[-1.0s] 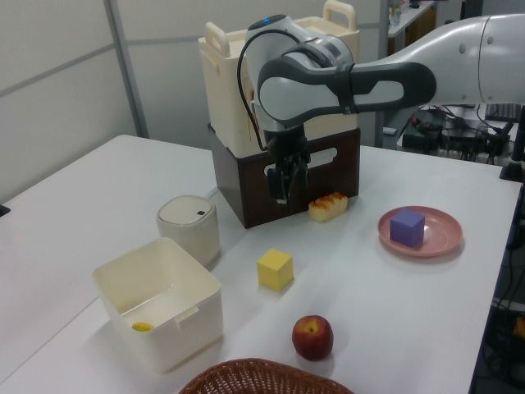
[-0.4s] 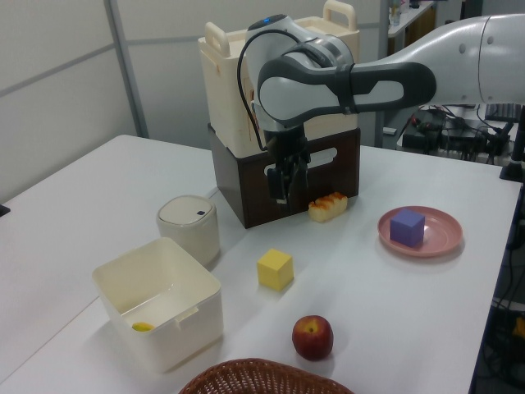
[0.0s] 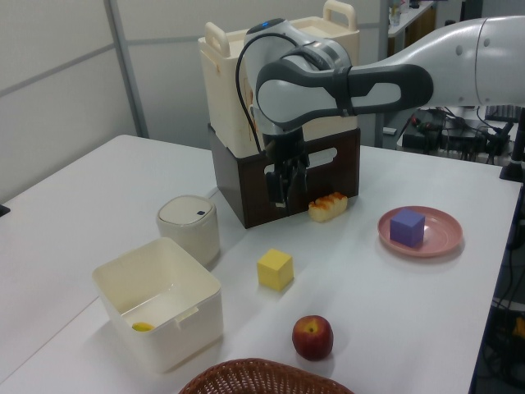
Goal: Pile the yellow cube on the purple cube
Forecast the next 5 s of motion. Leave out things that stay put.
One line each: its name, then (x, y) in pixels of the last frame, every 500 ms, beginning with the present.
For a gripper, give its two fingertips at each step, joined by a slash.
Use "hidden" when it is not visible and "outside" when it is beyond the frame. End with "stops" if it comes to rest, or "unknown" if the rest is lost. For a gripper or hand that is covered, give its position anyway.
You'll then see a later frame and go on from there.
yellow cube: (275, 269) (275, 269) (275, 269) (273, 254) (301, 206) (362, 182) (406, 188) (410, 199) (411, 204) stops
gripper: (301, 191)/(286, 214) (285, 212)/(266, 234) (281, 249)/(262, 272) (277, 258)/(265, 272) (304, 194)/(290, 206) (375, 168)/(366, 179) (419, 184)/(412, 194) (415, 196)/(408, 207) (410, 168)/(400, 186) (358, 153)/(349, 174) (309, 183)/(302, 205)

